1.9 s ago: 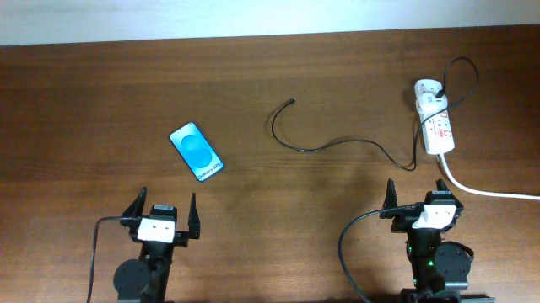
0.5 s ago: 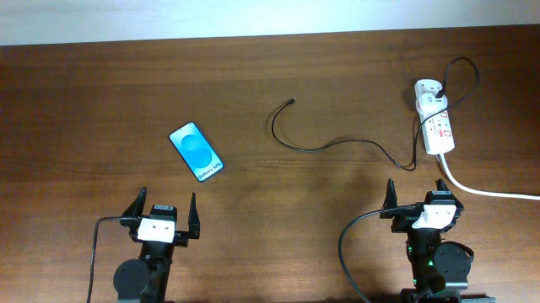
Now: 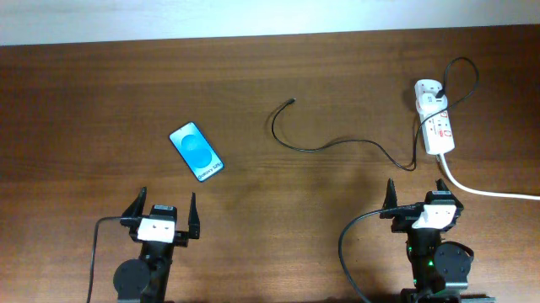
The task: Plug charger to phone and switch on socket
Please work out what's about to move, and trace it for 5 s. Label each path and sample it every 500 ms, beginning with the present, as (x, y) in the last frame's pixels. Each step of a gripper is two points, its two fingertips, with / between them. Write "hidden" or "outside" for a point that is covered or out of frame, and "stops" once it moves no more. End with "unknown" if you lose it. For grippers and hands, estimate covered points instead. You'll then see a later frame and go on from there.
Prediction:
robot's left gripper: (146, 190)/(192, 194) (143, 185)/(190, 190) (137, 186)/(186, 190) (144, 142)/(190, 142) (180, 156)/(203, 148) (173, 161)/(189, 151) (166, 148)/(198, 124) (178, 160)/(210, 140) (183, 159)/(214, 140) (183, 160)/(214, 141) (183, 163)/(213, 144)

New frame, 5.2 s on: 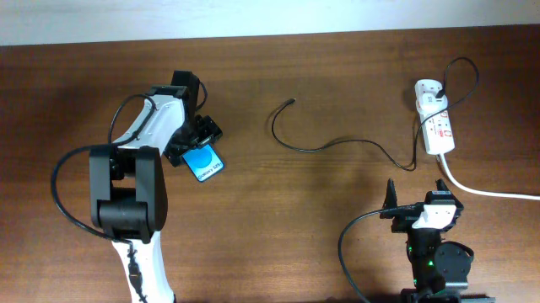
blue-screen smartphone: (197, 151) (197, 152) (197, 152) (197, 152) (197, 153) (195, 156) (195, 158) (209, 158) (226, 152) (245, 144) (254, 137)
robot's left gripper: (183, 164)/(213, 144) (187, 163)/(209, 146) (187, 164)/(209, 147) (187, 164)/(209, 147) (186, 166)/(209, 148) (185, 168)/(207, 151) (187, 170)/(211, 154) (202, 169)/(225, 153) (220, 164)/(242, 147) (241, 153)/(257, 133) (254, 143)/(263, 120)

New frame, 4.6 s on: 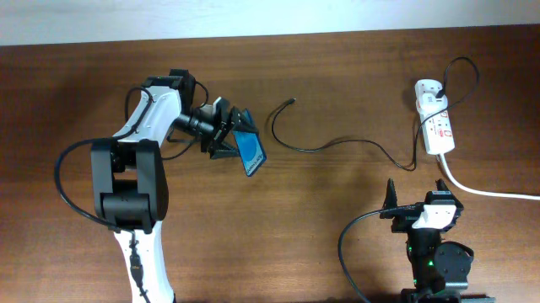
blue-screen smartphone: (249, 142) (255, 135) (260, 130) (260, 130) (260, 130) (260, 130) (259, 130) (257, 129) (281, 128) (298, 131) (295, 139)
robot's left gripper: (243, 152)/(258, 131) (255, 142)/(263, 118) (257, 139)/(263, 115) (257, 140)/(263, 115) (257, 140)/(263, 115) (257, 140)/(263, 115) (257, 140)/(263, 115) (257, 140)/(263, 115) (255, 142)/(263, 110) (145, 132)/(151, 108) (111, 197)/(173, 216)
robot's right gripper: (391, 181)/(437, 181) (393, 180)/(439, 181) (354, 197)/(389, 179) (327, 155)/(343, 135) (270, 149)/(307, 136) (252, 144)/(289, 132) (245, 140)/(275, 129) (252, 140)/(261, 137) (257, 138)/(261, 137) (315, 140)/(315, 140) (300, 151)/(300, 151)

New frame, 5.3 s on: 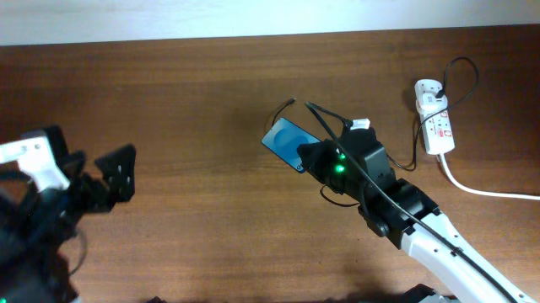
blue-screen smartphone: (293, 145) (291, 142) (275, 143) (260, 140) (252, 138) (244, 145) (236, 155) (228, 165) (221, 166) stops
robot's left gripper: (87, 156)/(134, 149) (218, 157)/(223, 133) (255, 153)/(261, 120) (255, 142)/(256, 132) (255, 140)/(255, 131) (253, 135)/(253, 131) (230, 150)/(231, 149) (231, 163)/(231, 163) (225, 162)/(226, 161) stops
robot's right gripper: (302, 149)/(302, 149) (301, 147)/(301, 148) (289, 139)/(289, 139) (266, 144)/(266, 144) (265, 144)/(266, 144) (254, 143)/(255, 147) (257, 146)/(282, 158) (291, 149)/(329, 161) (281, 115)/(311, 131) (279, 100)/(295, 111) (279, 120)/(279, 120)

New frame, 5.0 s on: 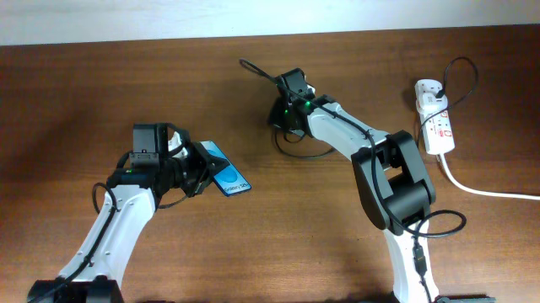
blue-screen smartphone: (223, 168) (223, 168) (223, 168) (223, 168) (223, 168) (223, 168) (223, 168) (223, 168) (223, 168) (223, 157) (228, 126)
black charger cable: (389, 135) (401, 162) (400, 164) (400, 164) (400, 164) (400, 164) (400, 164) (400, 164) (401, 165) (399, 163) (385, 155)
robot's left gripper: (226, 165)/(226, 164) (226, 164)/(226, 164) (226, 164)/(226, 164) (226, 164)/(226, 164) (226, 164)/(226, 164) (226, 164)/(226, 164) (226, 165)/(227, 164) (226, 165)/(227, 164) (226, 165)/(227, 164) (226, 164)/(227, 164) (240, 110)/(240, 110)
robot's right gripper: (279, 120)/(279, 120) (316, 191)/(339, 191) (304, 171)/(332, 171) (332, 150)/(375, 153) (386, 158)/(441, 174) (320, 208)/(360, 213) (296, 199)/(329, 195) (305, 202)/(325, 200) (310, 205)/(325, 204) (319, 208)/(319, 208) (292, 195)/(292, 195)

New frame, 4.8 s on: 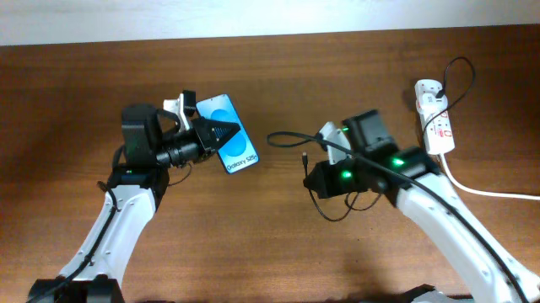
blue-screen smartphone: (227, 134) (229, 114) (230, 114) (231, 115) (231, 116) (232, 117) (234, 119) (237, 122) (239, 125) stops
black charger cable: (395, 157) (370, 153) (369, 153) stops
robot's left gripper: (237, 126)/(237, 126) (243, 107)/(243, 107) (244, 110)/(244, 110) (244, 110)/(244, 110) (243, 108)/(243, 108) (244, 110)/(244, 110) (244, 114)/(244, 113) (243, 109)/(243, 109) (253, 121)/(253, 121) stops
robot's right gripper: (306, 184)/(306, 184) (262, 202)/(262, 202) (256, 197)/(257, 197) (265, 191)/(265, 191) (260, 197)/(260, 196) (259, 196)/(259, 195) (259, 194)/(259, 193) (255, 187)/(255, 187) (254, 185)/(255, 183) (255, 188)/(260, 178) (273, 135)/(288, 120)

